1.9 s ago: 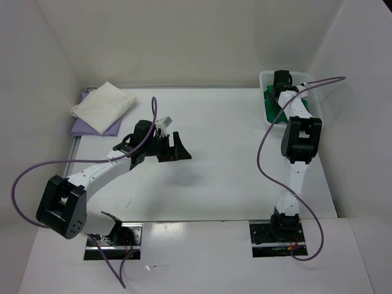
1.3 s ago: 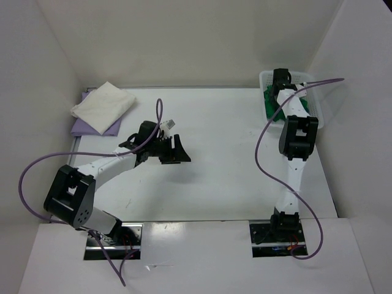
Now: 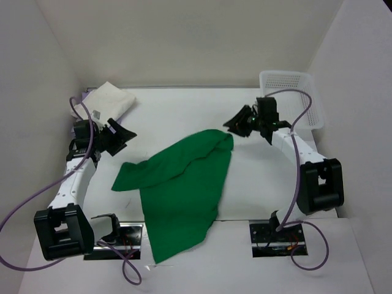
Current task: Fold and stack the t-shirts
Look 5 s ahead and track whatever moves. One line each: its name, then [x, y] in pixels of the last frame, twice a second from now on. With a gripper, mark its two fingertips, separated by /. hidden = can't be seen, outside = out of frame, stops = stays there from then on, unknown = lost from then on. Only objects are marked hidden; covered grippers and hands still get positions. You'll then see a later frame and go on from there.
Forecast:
green t-shirt: [181, 190] [181, 187] [181, 186] [185, 176] [194, 156] [194, 154] [194, 154] [193, 145] [192, 140] [195, 138] [196, 137]
robot's left gripper: [126, 144]/[135, 134] [143, 170]/[154, 162] [154, 181]/[167, 174] [172, 147]/[178, 144] [184, 125]/[196, 121] [152, 181]/[164, 172] [157, 187]/[164, 181] [145, 145]/[145, 145] [135, 149]/[147, 138] [149, 162]/[157, 157] [155, 134]/[155, 134]
robot's right gripper: [224, 124]/[227, 128] [211, 158]/[215, 159] [197, 154]/[205, 156] [199, 153]/[202, 153] [206, 154]/[211, 156] [216, 148]/[221, 150] [223, 149]/[231, 153] [221, 163]/[221, 163] [222, 140]/[232, 143] [228, 144]/[240, 146] [232, 146]/[232, 146]

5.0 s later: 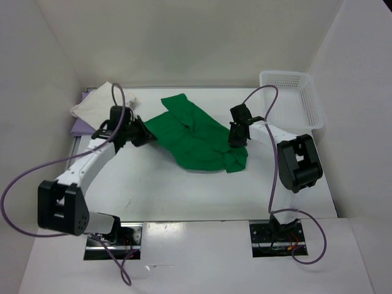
green t-shirt: [197, 137] [182, 141] [178, 116] [190, 142] [195, 152] [195, 149] [195, 149] [195, 149] [195, 149] [193, 147] [192, 145]
robot's left gripper: [156, 138]/[156, 138] [145, 143]/[145, 143] [140, 102]/[140, 102] [130, 122]/[130, 122] [140, 132]/[140, 132] [130, 129]/[143, 119] [130, 162]/[132, 160] [130, 158]/[132, 153] [130, 151]/[130, 151] [123, 135]/[123, 135] [127, 138]/[127, 138]
robot's right gripper: [232, 146]/[232, 146] [231, 142]/[231, 142] [224, 102]/[224, 102] [242, 110]/[242, 110] [239, 134]/[239, 134] [241, 128]/[244, 129] [241, 139]/[241, 139] [239, 144]/[240, 144] [239, 147]/[247, 152] [246, 170]/[252, 175] [244, 169]/[248, 172]

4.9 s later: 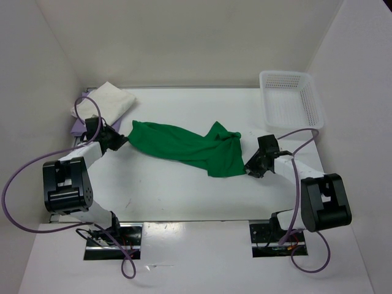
green t-shirt: [192, 148] [192, 129] [191, 109] [191, 90] [195, 113] [183, 90] [188, 69] [193, 105] [193, 131] [193, 133] [192, 127]
robot's left gripper: [127, 139]/[127, 139] [127, 137]/[127, 137] [138, 125]/[138, 125] [80, 46]/[80, 46] [98, 62]/[98, 62] [117, 62]/[117, 62] [101, 51]/[101, 51] [127, 130]/[127, 130] [124, 155]/[124, 155] [126, 155]/[126, 155] [125, 144]/[125, 144]
robot's right gripper: [245, 169]/[249, 173] [245, 170]/[245, 170] [250, 129]/[250, 129] [305, 28]/[305, 28] [274, 12]/[274, 12] [246, 42]/[246, 42] [274, 13]/[274, 13] [255, 145]/[255, 145] [252, 164]/[252, 164] [252, 158]/[252, 158] [253, 126]/[253, 126]

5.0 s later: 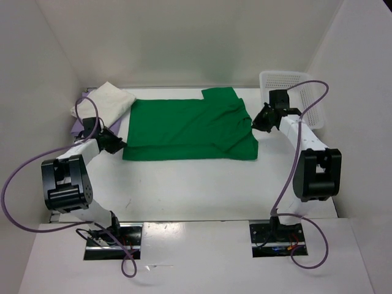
green t-shirt: [192, 127] [192, 125] [192, 124] [192, 124] [192, 124] [192, 124] [193, 128] [194, 139] [194, 143] stops
robot's left gripper: [125, 144]/[125, 144] [128, 139]/[128, 139] [123, 138]/[129, 130] [127, 153]/[129, 150] [131, 154]/[131, 154] [131, 153]/[131, 153] [127, 157]/[127, 157] [125, 171]/[127, 168] [115, 156]/[121, 147] [156, 160]/[157, 159] [166, 164]/[167, 163]
robot's right gripper: [253, 126]/[253, 126] [251, 116]/[251, 116] [249, 110]/[252, 112] [254, 123]/[254, 123] [254, 144]/[258, 148] [254, 151]/[255, 151] [258, 153]/[258, 153] [259, 164]/[262, 167] [259, 147]/[260, 148] [226, 160]/[231, 164] [225, 161]/[230, 164]

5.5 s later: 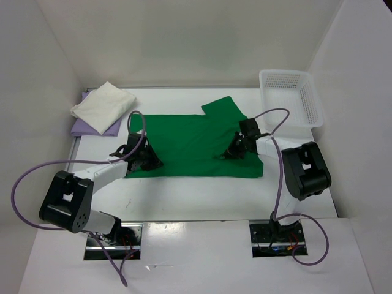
green t-shirt: [194, 143] [194, 143] [194, 143] [194, 143] [195, 153] stops
robot's left gripper: [161, 165]/[162, 164] [157, 162]/[158, 161] [158, 164]/[159, 163] [165, 168]/[168, 167] [154, 183]/[157, 181] [141, 142]/[141, 142] [124, 128]/[131, 124] [126, 127]/[129, 125] [128, 128]/[128, 128] [130, 126]/[130, 126] [132, 127]/[132, 127]
robot's right gripper: [223, 155]/[224, 155] [210, 131]/[215, 134] [206, 165]/[206, 165] [201, 169]/[201, 169] [209, 183]/[209, 183] [208, 156]/[208, 156] [207, 139]/[207, 139] [207, 136]/[207, 136] [217, 103]/[222, 105] [223, 101]/[231, 102] [222, 103]/[224, 103]

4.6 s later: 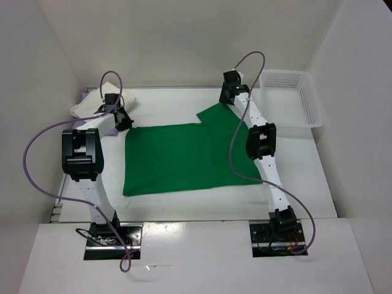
green t-shirt: [195, 154] [195, 154] [195, 154] [194, 157] [196, 164] stops
robot's left gripper: [130, 126]/[130, 126] [132, 127]/[132, 127] [132, 128]/[132, 128] [130, 130]/[130, 130] [127, 142]/[127, 142] [126, 152]/[126, 152] [123, 153]/[124, 152] [134, 152]/[136, 150] [134, 151]/[135, 150] [129, 150]/[130, 149] [129, 139]/[130, 138]
robot's right gripper: [223, 102]/[230, 104] [222, 103]/[222, 103] [223, 105]/[223, 105] [241, 119]/[241, 119] [257, 139]/[257, 139] [259, 150]/[259, 150] [255, 151]/[255, 151] [224, 145]/[232, 147] [225, 149]/[225, 149] [220, 161]/[220, 161] [218, 163]/[218, 163]

